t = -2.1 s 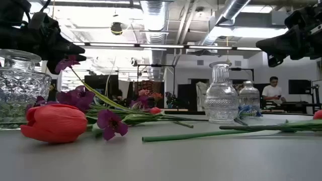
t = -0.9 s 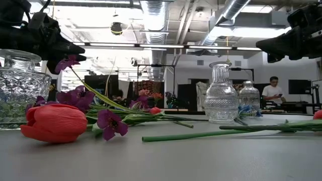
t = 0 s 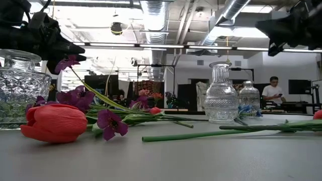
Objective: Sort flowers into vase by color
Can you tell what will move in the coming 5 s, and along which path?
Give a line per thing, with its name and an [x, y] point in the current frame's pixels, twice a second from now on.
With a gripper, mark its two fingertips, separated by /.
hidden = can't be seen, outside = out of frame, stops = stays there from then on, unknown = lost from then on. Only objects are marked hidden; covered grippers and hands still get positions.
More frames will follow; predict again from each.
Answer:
blue flower bunch: [247, 114] [247, 114] [247, 114] [247, 114] [247, 114] [247, 114] [247, 114] [247, 114] [244, 114] [234, 97] [224, 79]
robot's right gripper: [256, 27]/[255, 28] [262, 7]/[255, 20] outside/[255, 5] [237, 10]/[239, 22] [242, 60]/[251, 65] [236, 88]/[248, 91] [228, 103]/[240, 106] [229, 116]/[241, 118] [231, 118]/[239, 119] [234, 118]/[236, 118] [225, 98]/[226, 98]

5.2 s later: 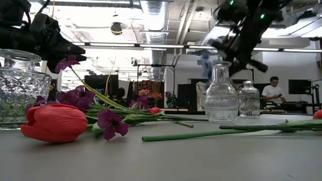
blue flower bunch: [219, 70] [229, 43] [236, 27] [236, 34] [234, 40] [231, 47] [232, 49] [238, 49] [243, 64] stops
robot's left gripper: [86, 59]/[86, 54] [86, 59]/[86, 54] [86, 59]/[86, 54] [86, 59]/[86, 54] [86, 60]/[86, 54] [86, 59]/[86, 54] [86, 59]/[86, 54] [86, 59]/[86, 54] [86, 60]/[86, 55] [87, 59]/[87, 54] [88, 51]/[88, 43]
robot's right gripper: [220, 77]/[221, 78] [225, 39]/[226, 40] [237, 32]/[238, 32] [237, 40]/[237, 41] [233, 46]/[234, 47] [230, 52]/[231, 52] [230, 52]/[232, 52] [236, 49]/[242, 50] [245, 47]/[253, 49] [251, 44]/[258, 49] [251, 39]/[257, 46]

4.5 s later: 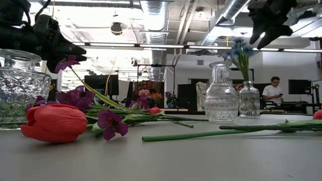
blue flower bunch: hidden hidden hidden hidden hidden hidden hidden [112, 104] [120, 72] [140, 29] [176, 10]
robot's left gripper: [87, 59]/[87, 54] [88, 51]/[88, 43] [94, 56]/[95, 46] [84, 73]/[90, 65] [89, 98]/[99, 92] [100, 109]/[110, 103] [100, 119]/[110, 114] [106, 115]/[107, 114] [116, 77]/[116, 77] [140, 34]/[140, 34] [179, 8]/[179, 8]
robot's right gripper: [251, 44]/[258, 49] [251, 39]/[257, 46] [252, 37]/[257, 44] [248, 35]/[254, 43] [247, 34]/[253, 42] [245, 33]/[251, 41] [245, 34]/[251, 41] [245, 34]/[251, 42] [247, 28]/[252, 36] [243, 24]/[248, 33] [239, 16]/[243, 26]

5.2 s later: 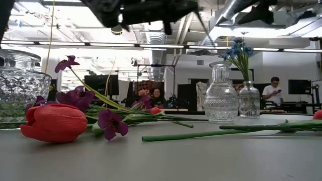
blue flower bunch: [194, 7] [214, 6] [219, 4] [226, 5] [243, 8] [255, 10] [259, 19] [259, 27] [259, 29] stops
robot's left gripper: [197, 6]/[197, 6] [217, 5]/[217, 5] [219, 3]/[219, 2] [219, 6]/outside [211, 11]/[211, 2] [210, 22]/[210, 14] [207, 36]/[208, 29] stops
robot's right gripper: [235, 13]/[238, 23] outside/[221, 9] outside/[208, 8] outside/[212, 0] [237, 9]/[237, 9] [252, 9]/[252, 9] [253, 16]/[254, 16] [253, 27]/[253, 28] stops

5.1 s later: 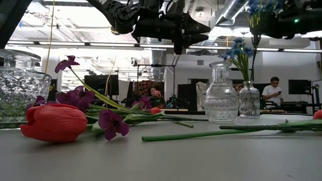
blue flower bunch: [258, 32] [253, 40] [253, 49] [252, 58] [253, 60] [254, 60] [254, 60] [253, 60] [251, 60] stops
purple flower bunch: [136, 108] [136, 108] [136, 108] [136, 108] [136, 108] [136, 108] [136, 108] [136, 108] [138, 108] [142, 107] [149, 94]
robot's left gripper: [208, 36]/[210, 30] [208, 36]/[210, 30] [198, 36]/[200, 30] [175, 51]/[177, 47] [149, 52]/[150, 48] [131, 70]/[133, 67] [121, 94]/[127, 93] [129, 109]/[136, 108] [130, 115]/[136, 115] [132, 115]/[133, 115] [135, 110]/[135, 110]
robot's right gripper: [250, 31]/[251, 31] [245, 39]/[246, 39] [244, 45]/[250, 46] [245, 56]/[253, 58] [255, 62]/[263, 65] [264, 71]/[271, 77] [264, 68]/[272, 78] [260, 66]/[268, 77] [251, 65]/[258, 76] [250, 64]/[255, 76] [252, 62]/[256, 75]

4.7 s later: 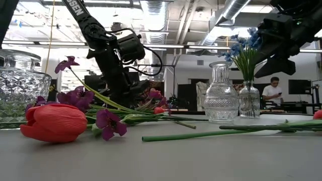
blue flower bunch: [249, 60] [251, 60] [255, 61] stops
purple flower bunch: [144, 107] [152, 86] [168, 55] [184, 17] [209, 6] [225, 8] [233, 16] [235, 18] [235, 38] [228, 40] [228, 40]
robot's left gripper: [133, 115]/[133, 115] [138, 98]/[138, 98] [160, 59]/[160, 59] [183, 23]/[183, 23] [210, 8]/[210, 8] [231, 21]/[231, 20] [233, 28]/[233, 28] [234, 30]/[234, 30] [235, 29]/[237, 24] [225, 33]/[222, 25] [211, 33]/[207, 26]
robot's right gripper: [251, 64]/[255, 76] [260, 58]/[264, 71] [270, 42]/[273, 54] [272, 35]/[274, 49] [278, 32]/[278, 48] [277, 33]/[277, 48] [277, 33]/[277, 48] [277, 33]/[277, 48] [277, 33]/[277, 48] [282, 35]/[282, 49] [284, 35]/[283, 50]

